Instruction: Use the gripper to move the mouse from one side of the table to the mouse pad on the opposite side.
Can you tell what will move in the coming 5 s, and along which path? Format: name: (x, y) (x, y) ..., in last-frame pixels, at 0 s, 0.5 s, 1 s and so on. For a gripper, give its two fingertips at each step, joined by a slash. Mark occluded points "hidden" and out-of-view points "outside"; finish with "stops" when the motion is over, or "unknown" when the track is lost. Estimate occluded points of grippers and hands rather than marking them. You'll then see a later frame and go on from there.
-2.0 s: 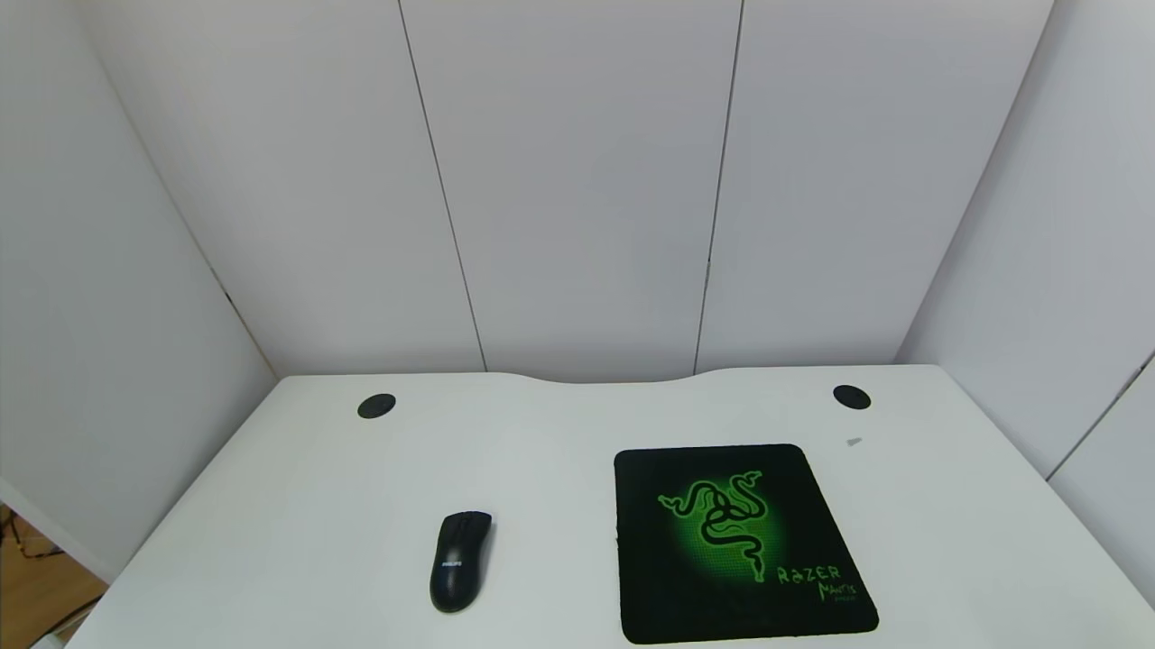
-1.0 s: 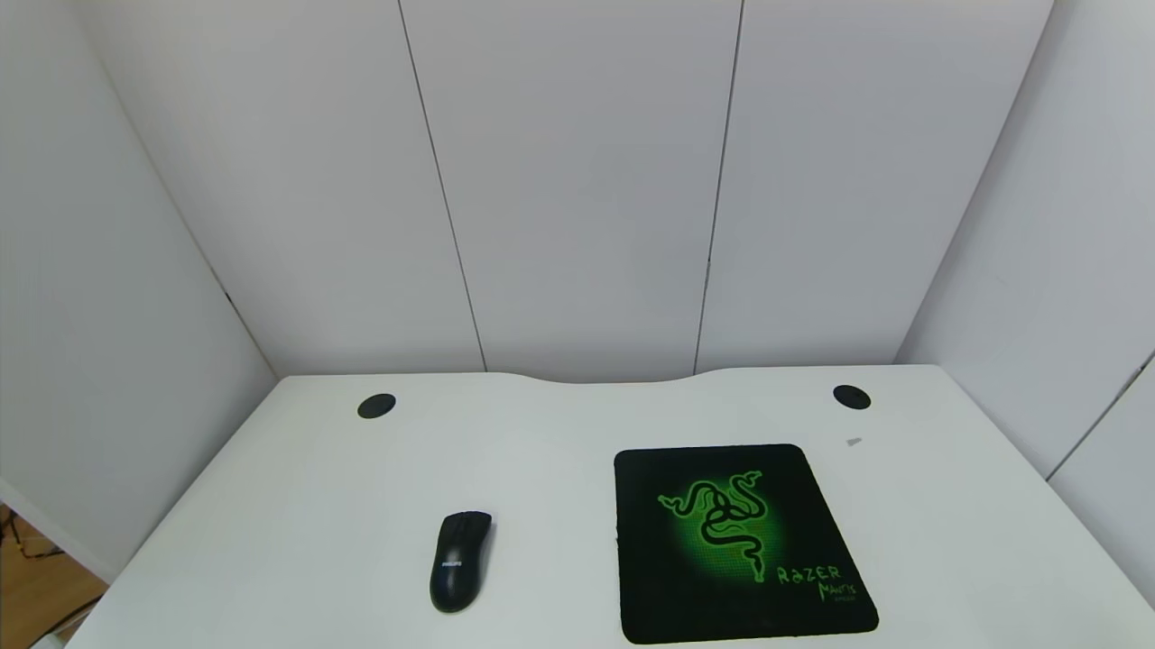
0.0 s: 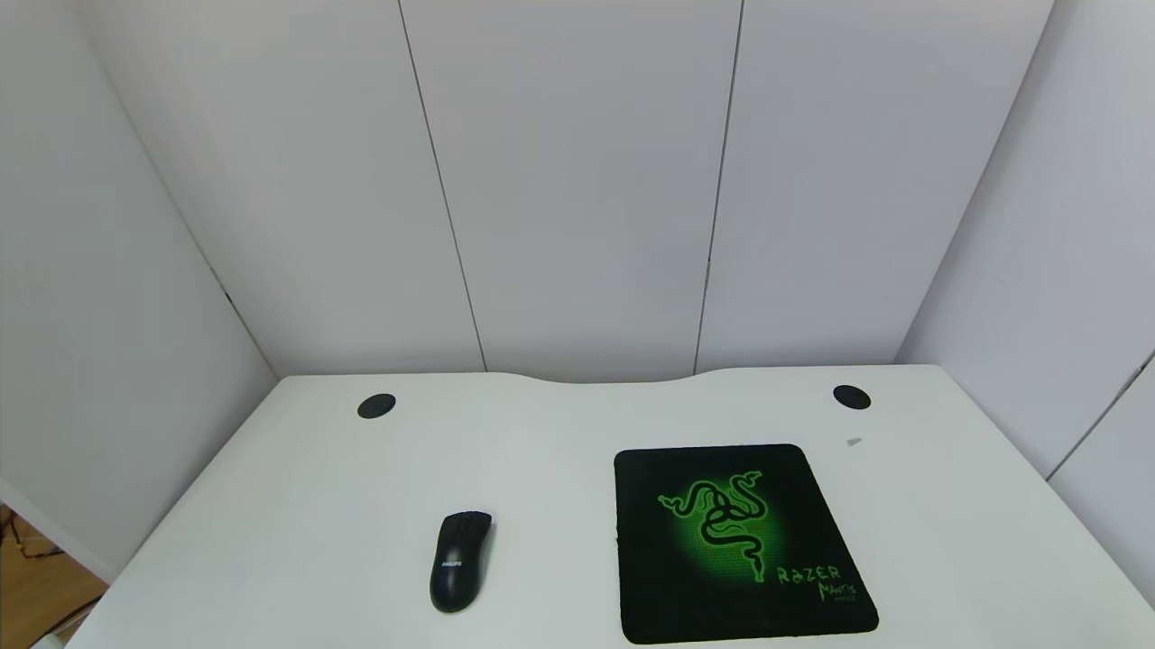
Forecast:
robot's left gripper: outside outside outside/(17, 643) outside/(123, 516) (142, 480)/(266, 480) (282, 495)/(396, 491) (343, 515)/(444, 513) (379, 528)/(471, 526) (399, 540)/(485, 537) (401, 552)/(485, 548) (403, 553)/(487, 547)

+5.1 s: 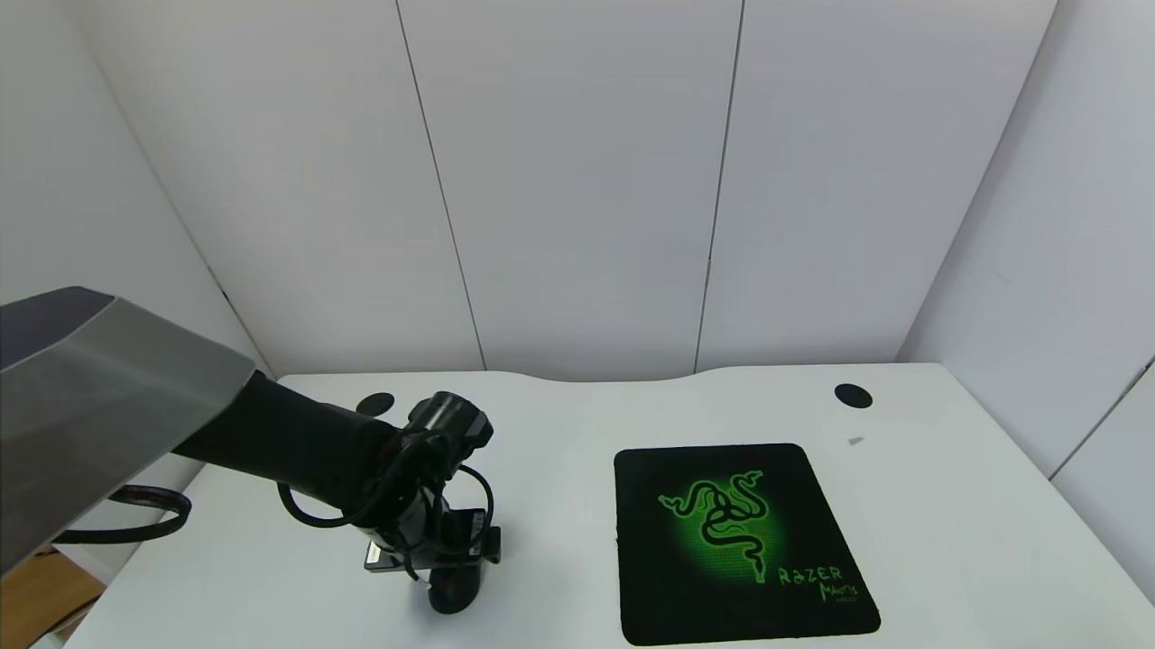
black computer mouse: (460, 561) (460, 561) (459, 561) (458, 561) (449, 557) (480, 547) (538, 546) (599, 545) (657, 547) (691, 561) (704, 563)
robot's left gripper: (404, 553)/(487, 548) (409, 549)/(491, 543) (428, 549)/(473, 546) (430, 550)/(472, 547) (420, 546)/(464, 541) (451, 536)/(496, 527) (516, 530)/(563, 522) (578, 525)/(625, 518) (632, 528)/(679, 521) (674, 539)/(719, 533) (685, 546)/(728, 538)

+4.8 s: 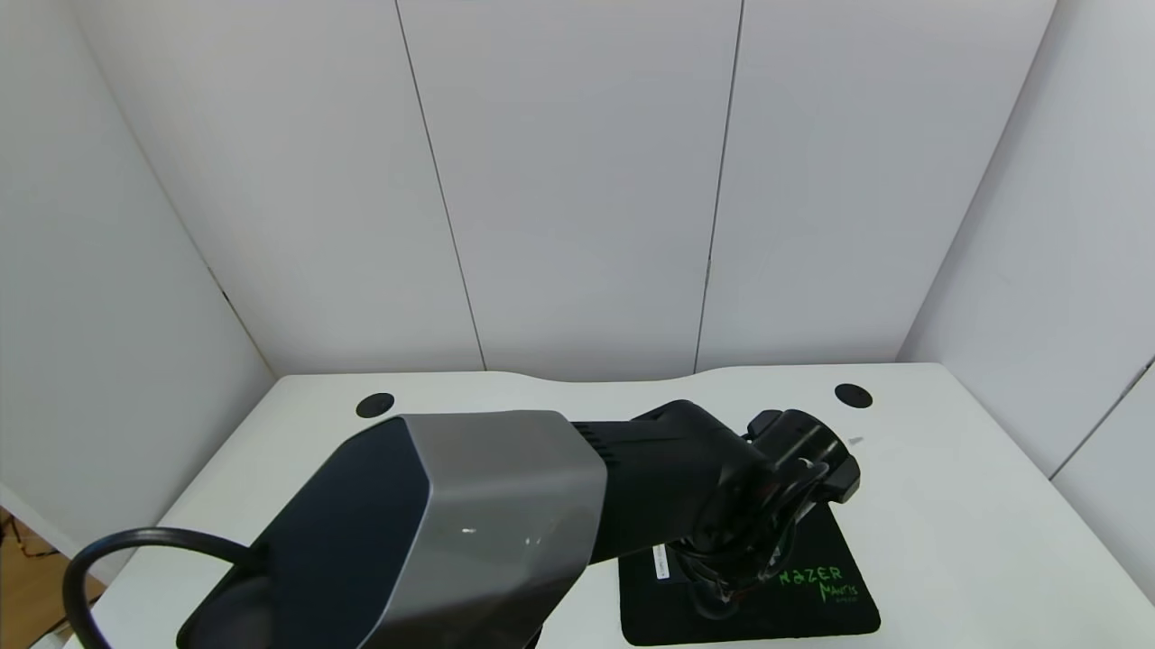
robot's left gripper: (684, 543)/(729, 537) (680, 549)/(721, 543) (674, 549)/(714, 542) (669, 537)/(709, 532) (668, 536)/(707, 531) (660, 537)/(718, 532) (654, 537)/(725, 530) (652, 526)/(728, 518) (601, 453)/(678, 445) (506, 390)/(579, 377) (368, 360)/(445, 347)

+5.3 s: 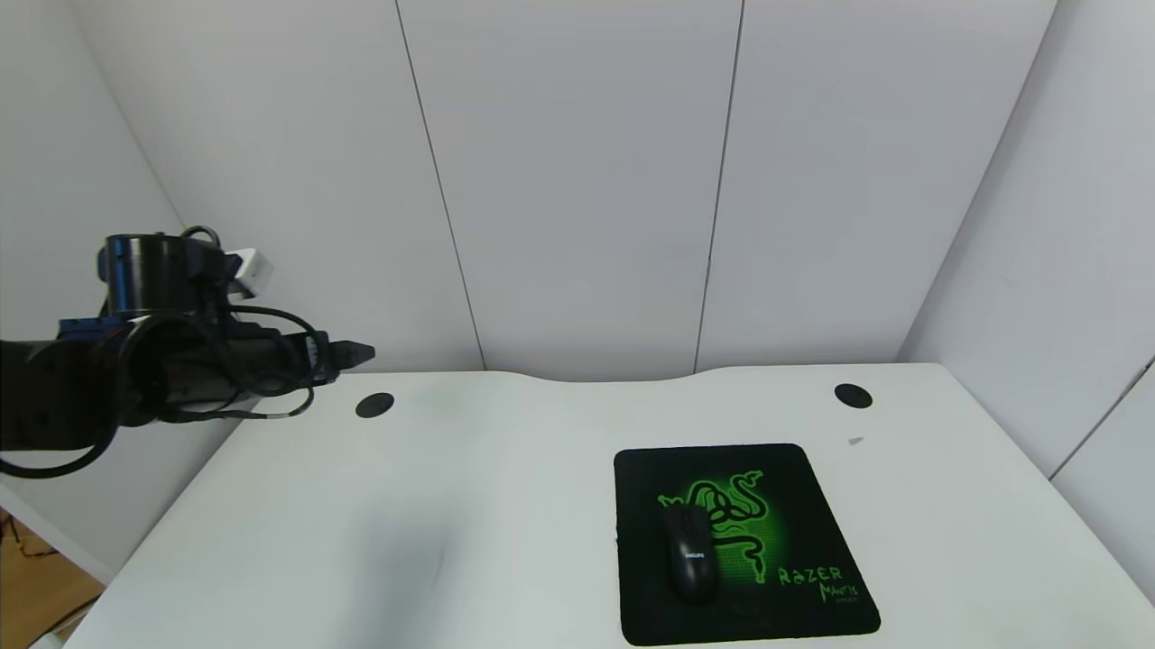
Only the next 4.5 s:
robot's left gripper: (272, 359)/(357, 346) (188, 362)/(289, 349) (108, 391)/(228, 391) outside/(107, 454) outside outside outside outside outside outside

